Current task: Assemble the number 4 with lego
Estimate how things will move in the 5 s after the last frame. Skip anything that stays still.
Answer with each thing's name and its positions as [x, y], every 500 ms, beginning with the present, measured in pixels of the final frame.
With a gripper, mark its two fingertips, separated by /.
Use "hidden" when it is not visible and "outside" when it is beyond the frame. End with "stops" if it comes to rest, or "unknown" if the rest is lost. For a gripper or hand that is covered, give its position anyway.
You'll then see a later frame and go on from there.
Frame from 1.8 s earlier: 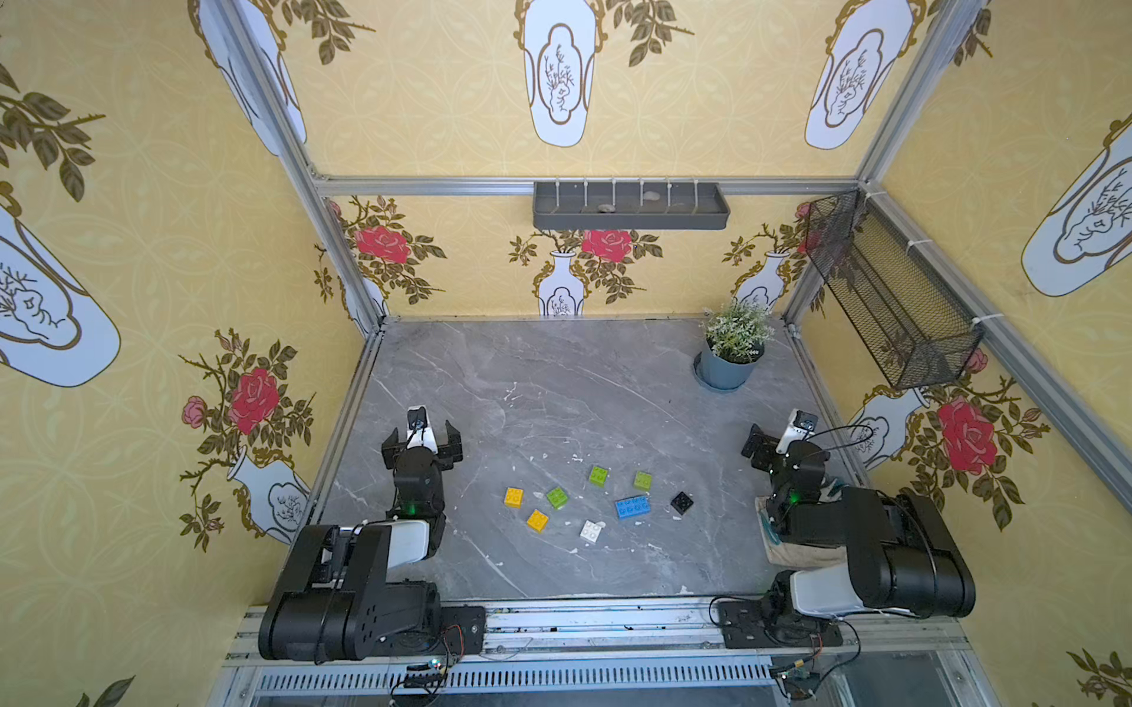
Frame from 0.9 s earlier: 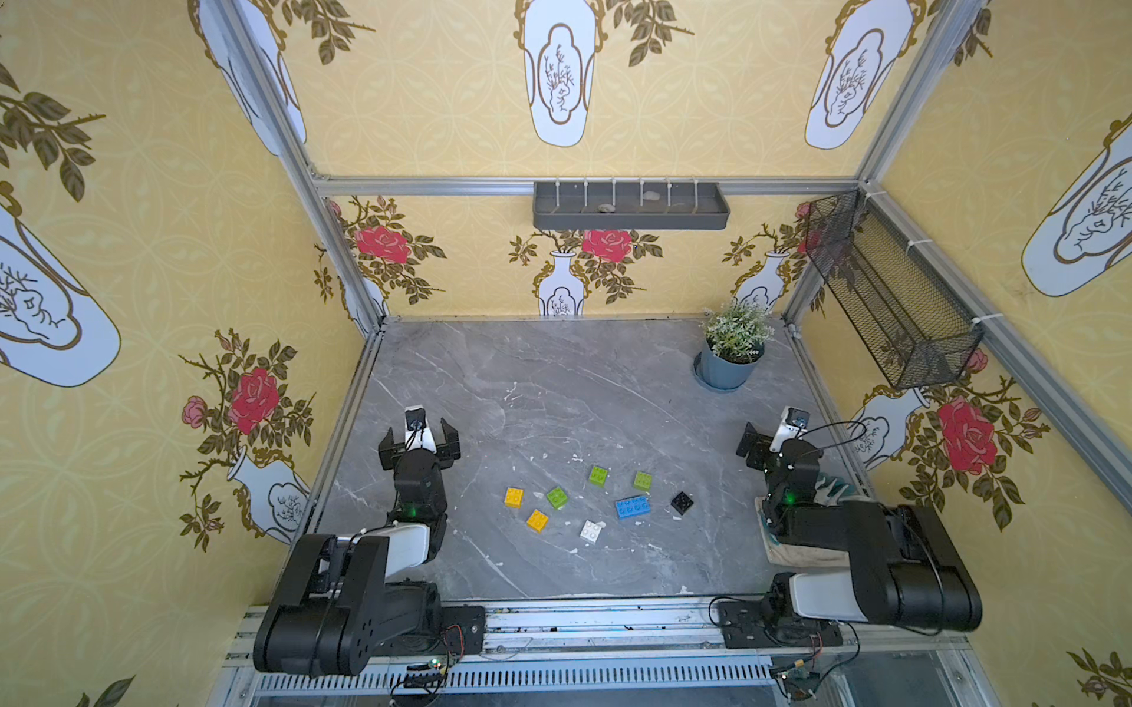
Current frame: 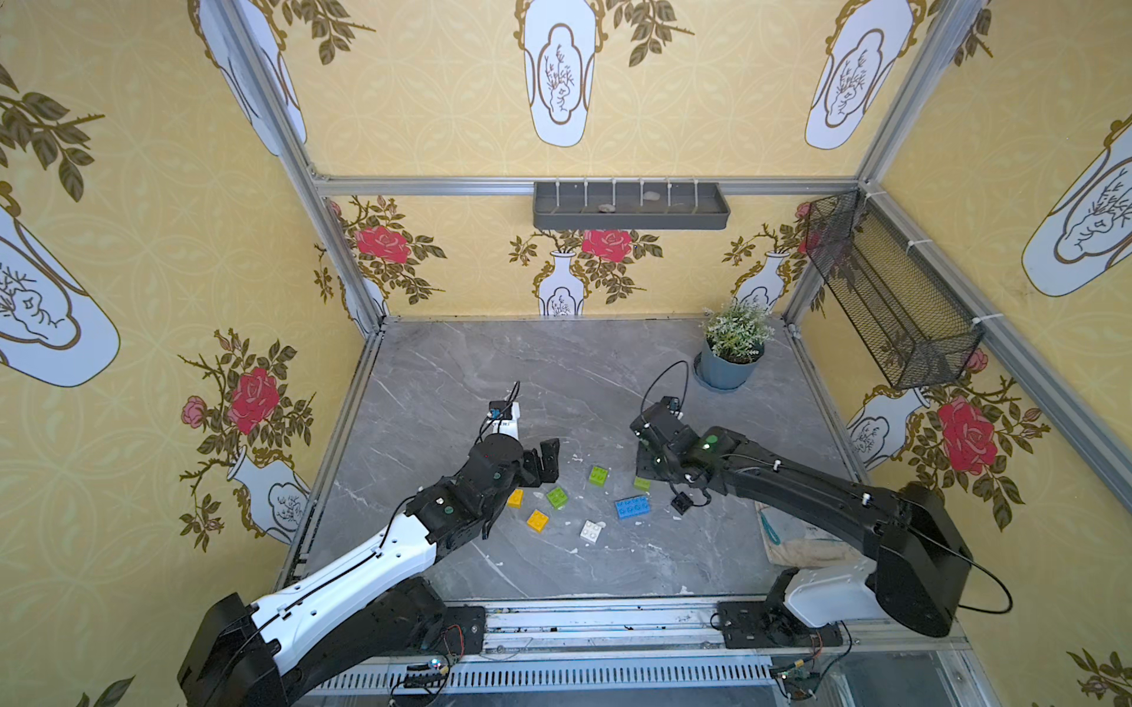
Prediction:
robot's left gripper: [512, 442]/[557, 442] [522, 471]/[558, 466] [527, 474]/[555, 467] [543, 479]/[559, 474] [557, 479]/[567, 475] [550, 473]/[558, 469] [546, 471]/[553, 468] [548, 472]/[554, 469] [549, 472]/[556, 469] [550, 472]/[557, 469] [558, 469]/[565, 466]
robot's right gripper: [643, 460]/[656, 462] [625, 473]/[652, 478] [635, 476]/[651, 479] [624, 472]/[637, 473] [609, 467]/[622, 468] [596, 455]/[608, 455] [585, 464]/[598, 461] stops

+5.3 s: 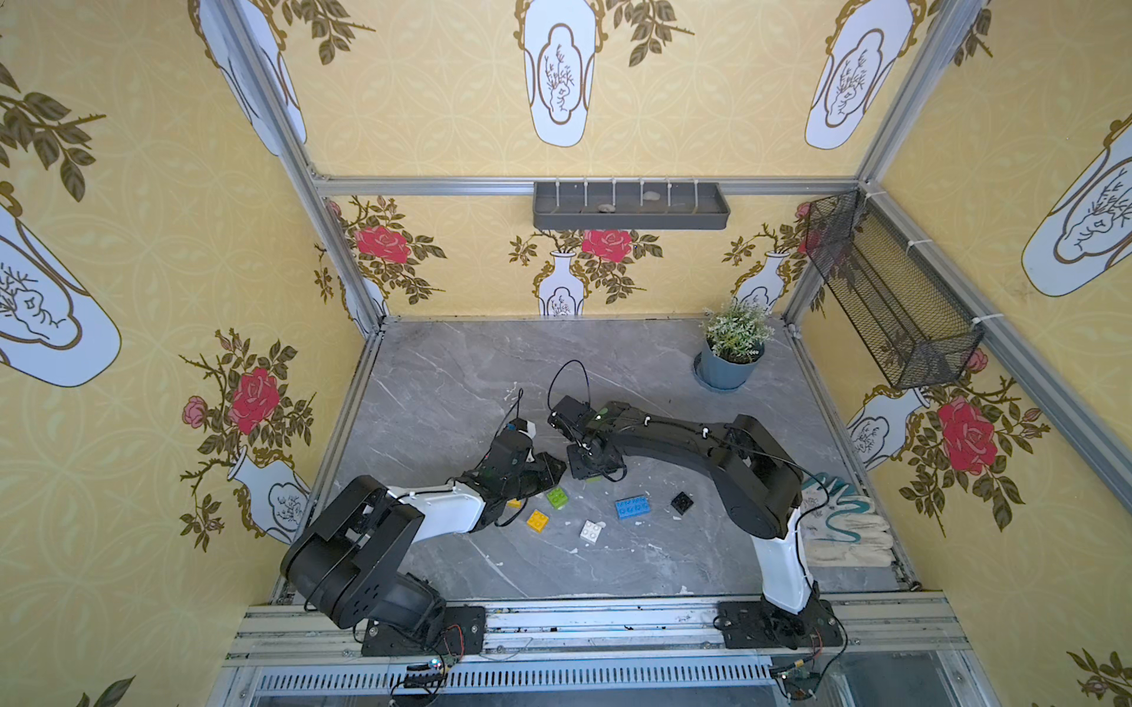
robot's right gripper: [585, 470]/[600, 467] [580, 471]/[611, 465] [633, 481]/[670, 477] [666, 503]/[702, 504] [671, 498]/[693, 501] [646, 468]/[664, 471] [641, 452]/[668, 463] [644, 461]/[656, 469] [625, 447]/[638, 448] [593, 455]/[605, 451] [597, 458]/[610, 454]

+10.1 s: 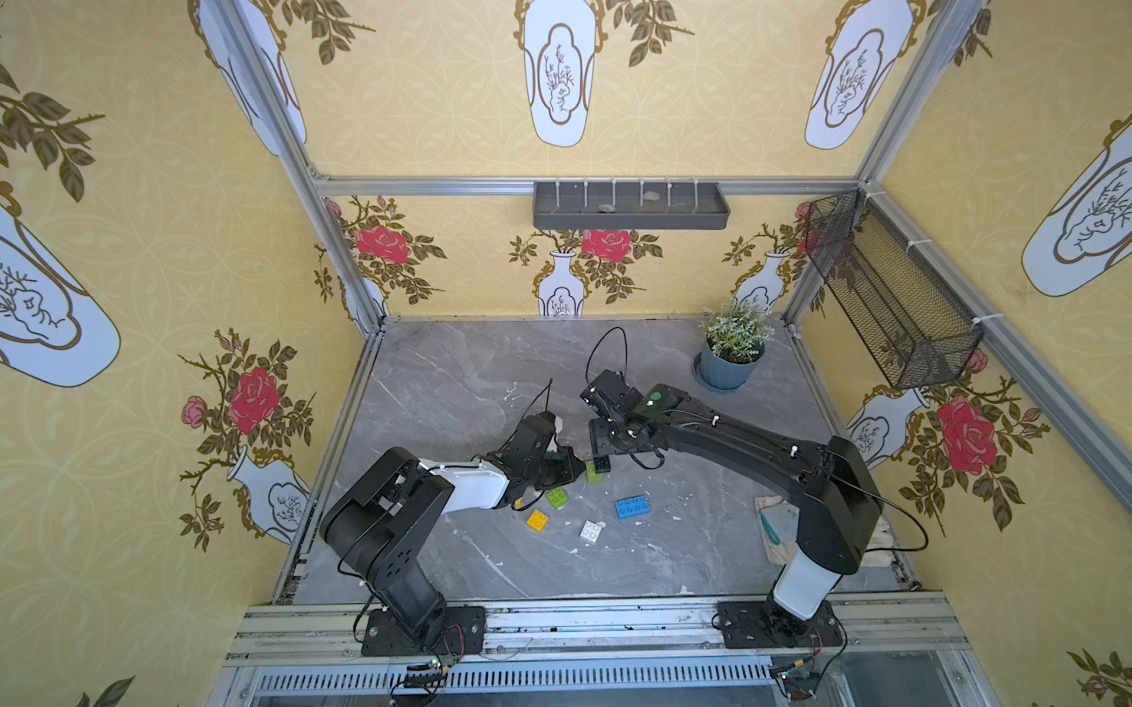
green lego brick: [555, 497] [555, 497] [555, 497] [555, 497] [555, 497] [555, 497] [555, 497] [555, 497] [547, 498] [538, 499] [529, 500]
long blue lego brick: [631, 507] [631, 507] [631, 507] [623, 507] [615, 506] [615, 506] [600, 491] [584, 477] [580, 480] [575, 482] [571, 484]
robot's left gripper: [582, 468]/[585, 467] [579, 465]/[586, 463] [572, 466]/[579, 464] [564, 473]/[571, 471] [562, 474]/[570, 472] [555, 481]/[570, 477] [560, 491]/[576, 485] [561, 485]/[574, 478] [559, 481]/[572, 472] [539, 469]/[552, 452] [473, 469]/[494, 454]
robot's right gripper: [597, 441]/[628, 438] [620, 483]/[659, 481] [631, 488]/[663, 491] [621, 505]/[638, 508] [618, 505]/[637, 510] [615, 505]/[630, 508] [605, 489]/[619, 492] [585, 475]/[599, 477] [578, 477]/[592, 478] [568, 478]/[582, 478] [540, 428]/[561, 429]

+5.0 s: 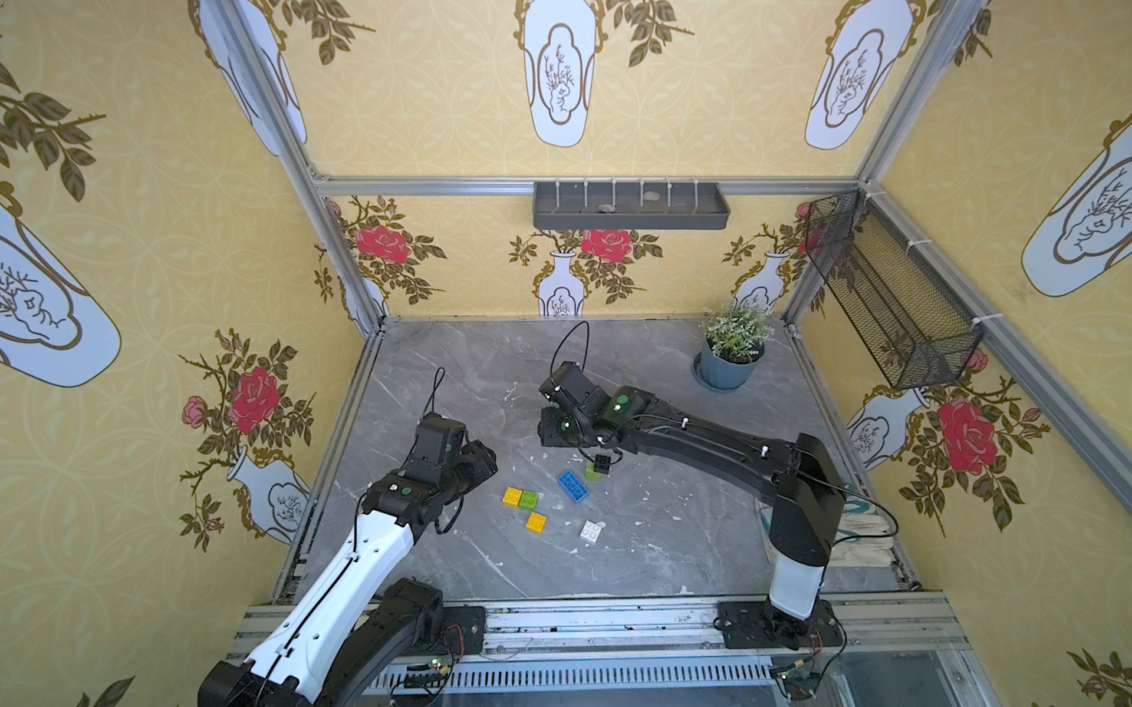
long blue lego brick: [571, 484] hidden hidden hidden hidden hidden hidden hidden hidden [526, 478] [524, 477]
robot's left gripper: [473, 469]/[494, 454] [483, 485]/[502, 472] [487, 490]/[506, 477] [489, 492]/[508, 478] [490, 492]/[508, 479] [491, 490]/[510, 476] [492, 489]/[510, 475] [510, 475]/[528, 454] [523, 475]/[536, 454] [523, 476]/[533, 459] [523, 474]/[530, 462]
robot's right gripper: [540, 428]/[561, 429] [571, 497]/[594, 491] [562, 501]/[586, 491] [561, 497]/[581, 488] [547, 492]/[573, 480] [558, 498]/[581, 488] [564, 497]/[576, 491] [557, 495]/[568, 486] [533, 496]/[543, 483] [529, 488]/[539, 476] [528, 487]/[538, 475]

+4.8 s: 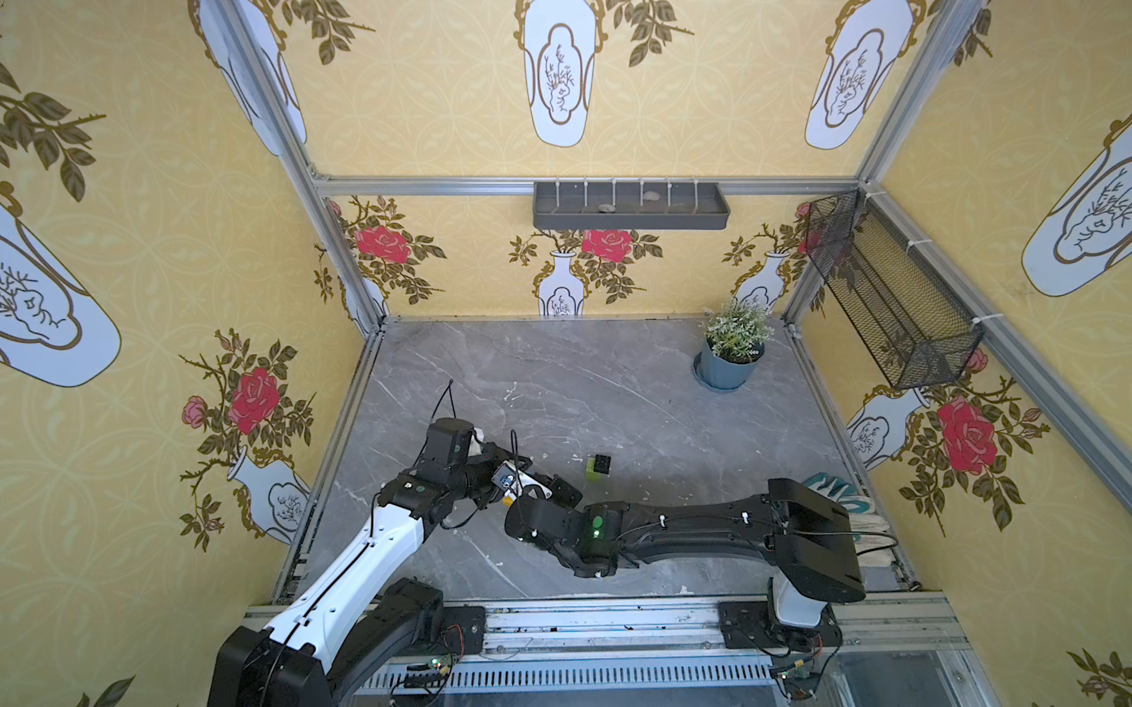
long blue lego brick: [524, 477] [524, 477] [524, 477] [526, 467] [544, 438] [548, 423] [548, 421] [549, 422] [555, 428] [569, 436] [571, 454]
robot's left gripper: [523, 473]/[529, 464] [524, 472]/[533, 457] [526, 472]/[531, 463] [530, 468]/[535, 456] [541, 433]/[544, 424] [542, 408]/[542, 403] [545, 409]/[545, 405] [546, 409]/[546, 405] [537, 410]/[543, 400] [536, 433]/[547, 438] [555, 453]/[558, 465]
robot's right gripper: [528, 487]/[538, 476] [530, 485]/[539, 473] [532, 486]/[541, 475] [528, 486]/[561, 457] [587, 427]/[613, 425] [573, 427]/[578, 432] [561, 422]/[564, 424] [559, 424]/[561, 424] [559, 432]/[564, 431] [585, 444]/[590, 437] [584, 458]/[586, 451]

